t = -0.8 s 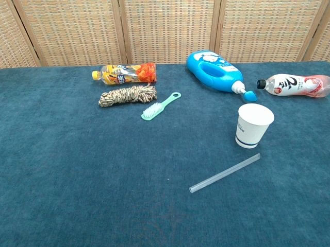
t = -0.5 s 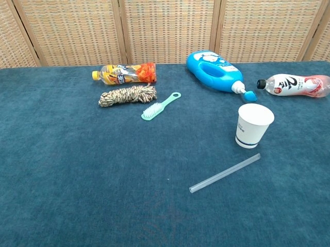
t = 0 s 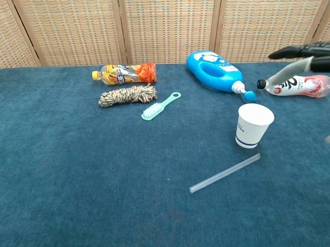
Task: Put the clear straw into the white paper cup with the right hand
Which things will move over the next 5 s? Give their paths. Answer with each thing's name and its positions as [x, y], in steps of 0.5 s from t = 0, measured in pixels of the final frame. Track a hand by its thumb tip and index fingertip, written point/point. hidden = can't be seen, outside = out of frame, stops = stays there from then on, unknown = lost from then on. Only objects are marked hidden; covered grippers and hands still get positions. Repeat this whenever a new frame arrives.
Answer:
clear plastic straw: [225, 173] [225, 173] [225, 173] [225, 173] [226, 174] [231, 178] [229, 172] [226, 125] [234, 62] [237, 67] [239, 81]
right robot hand: [326, 139]/[269, 82] [250, 165]/[224, 144] [235, 174]/[215, 159] [222, 182]/[209, 172] [222, 183]/[212, 175] [224, 187]/[220, 181] [222, 179]/[219, 173] [219, 127]/[217, 118] [224, 54]/[226, 47] [228, 57]/[230, 51] [230, 73]/[233, 67]

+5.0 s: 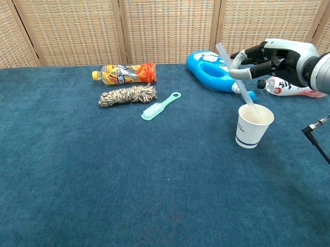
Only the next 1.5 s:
clear plastic straw: [239, 81] [237, 89] [239, 106] [240, 110]
right robot hand: [230, 73]/[233, 67] [230, 81]/[233, 75] [228, 92]/[231, 83] [229, 95]/[227, 79]

